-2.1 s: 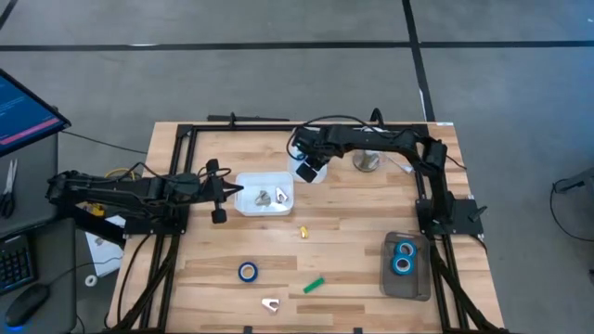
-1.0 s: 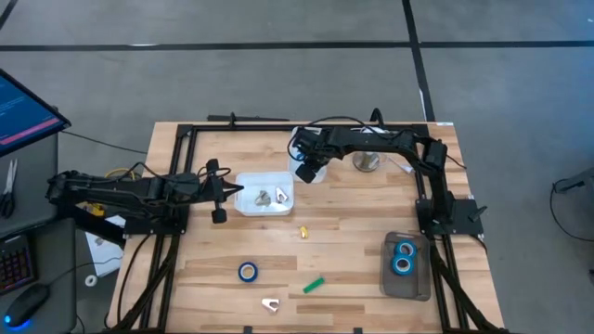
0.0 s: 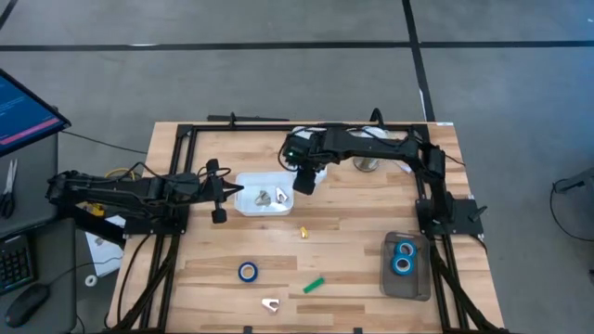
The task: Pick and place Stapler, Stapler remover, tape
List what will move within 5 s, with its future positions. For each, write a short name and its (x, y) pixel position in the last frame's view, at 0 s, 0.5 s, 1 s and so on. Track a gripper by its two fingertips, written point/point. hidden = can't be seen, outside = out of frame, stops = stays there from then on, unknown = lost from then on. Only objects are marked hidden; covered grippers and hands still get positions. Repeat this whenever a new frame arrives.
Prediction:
robot's right gripper: (302, 172)/(305, 165) (294, 195)/(296, 189) (293, 206)/(298, 202) (309, 218)/(318, 213) (296, 226)/(310, 221) (298, 227)/(309, 223) (297, 230)/(308, 226) (294, 239)/(304, 234) (291, 243)/(300, 239) (303, 240)/(312, 235) (297, 236)/(308, 230)

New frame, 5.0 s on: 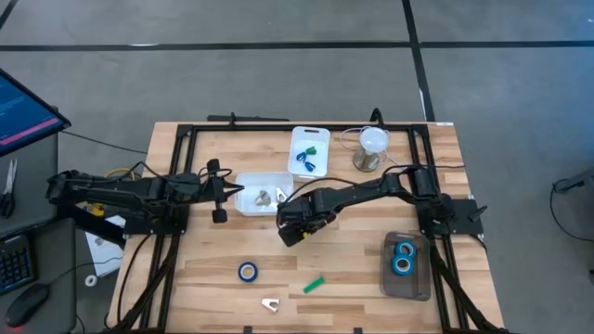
small yellow stapler: (304, 234) (305, 234) (305, 233) (305, 233) hidden hidden hidden hidden hidden hidden (322, 169)
robot's right gripper: (297, 236)/(308, 230) (296, 234)/(307, 227) (298, 236)/(309, 230) (298, 238)/(307, 233) (303, 234)/(305, 233) (295, 204)/(297, 203) (297, 169)/(299, 167) (305, 148)/(307, 147) (311, 159)/(312, 158) (307, 164)/(312, 160) (303, 169)/(312, 162)

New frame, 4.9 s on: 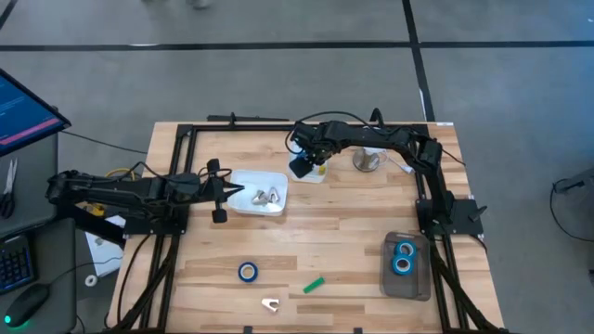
robot's right gripper: (304, 168)/(313, 161) (297, 157)/(303, 151) (298, 158)/(303, 152) (298, 193)/(301, 186) (309, 220)/(311, 212) (311, 246)/(312, 237) (318, 262)/(318, 252) (313, 282)/(313, 272) (319, 290)/(317, 275) (322, 287)/(320, 274) (320, 283)/(319, 274)

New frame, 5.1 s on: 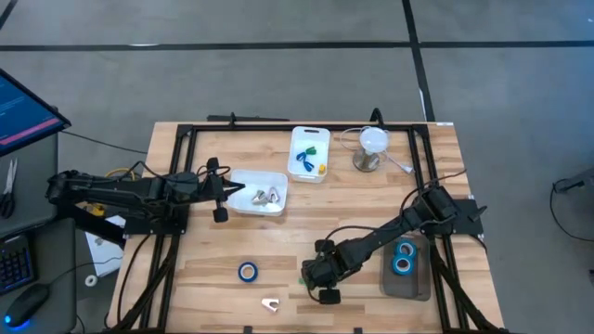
long green stapler: (310, 279) (303, 256) (301, 211) (303, 177) hidden hidden hidden hidden (311, 167) stops
robot's left gripper: (245, 185)/(245, 186) (245, 185)/(245, 186) (245, 185)/(245, 186) (245, 185)/(245, 186) (245, 185)/(245, 186) (245, 185)/(245, 186) (245, 185)/(245, 186) (246, 189)/(246, 190) (250, 218)/(250, 218) (244, 239)/(244, 239) (245, 256)/(245, 256)
robot's right gripper: (319, 281)/(318, 274) (312, 267)/(312, 263) (309, 215)/(310, 212) (311, 170)/(313, 167) (314, 162)/(316, 159) (313, 167)/(315, 164) (307, 163)/(311, 155) (313, 176)/(315, 171) (342, 169)/(342, 169) stops

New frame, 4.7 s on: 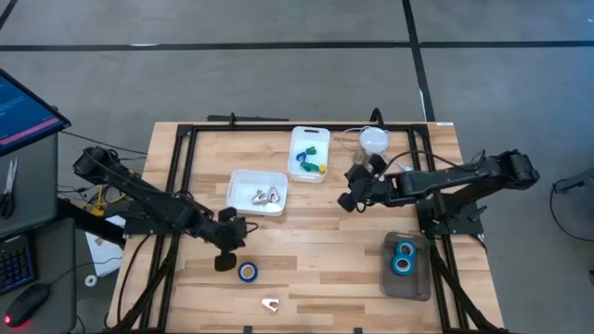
dark blue tape roll: (248, 272) (248, 272) (248, 272) (248, 272) (248, 272) (247, 273) (253, 241) (257, 213) (261, 196) (266, 192) (267, 192)
robot's left gripper: (243, 245)/(243, 245) (244, 259)/(244, 259) (245, 270)/(245, 270) (250, 260)/(248, 267) (248, 260)/(247, 270) (248, 265)/(248, 267) (256, 252)/(255, 253) (256, 201)/(256, 202) (260, 187)/(260, 188) (267, 184)/(267, 185) (267, 184)/(267, 184)
robot's right gripper: (344, 175)/(344, 175) (344, 170)/(344, 170) (341, 173)/(341, 173) (341, 172)/(341, 172) (341, 172)/(341, 172) (341, 172)/(341, 172) (341, 172)/(341, 172) (331, 174)/(331, 174) (303, 193)/(303, 192) (289, 190)/(289, 190) (275, 206)/(275, 198)

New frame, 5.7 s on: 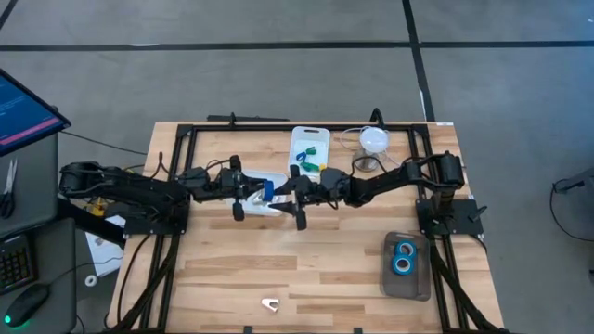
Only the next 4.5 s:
dark blue tape roll: (268, 191) (268, 190) (278, 187) hidden hidden hidden hidden (394, 254) stops
teal tape roll: (402, 264) (402, 264) (402, 264) hidden hidden hidden hidden (412, 272) stops
robot's left gripper: (267, 183)/(267, 183) (267, 182)/(267, 184) (267, 181)/(268, 187) (267, 184)/(268, 190) (267, 180)/(268, 186) (267, 180)/(268, 186) (267, 181)/(267, 187) (267, 186)/(268, 192) (268, 205)/(268, 206) (265, 223)/(265, 223)
robot's right gripper: (269, 206)/(268, 195) (268, 199)/(268, 198) (273, 196)/(273, 195) (312, 194)/(312, 193) (364, 223)/(365, 222) (391, 258)/(392, 258) (388, 260)/(394, 256) (346, 242)/(349, 237) (317, 204)/(319, 198) (318, 187)/(318, 186)

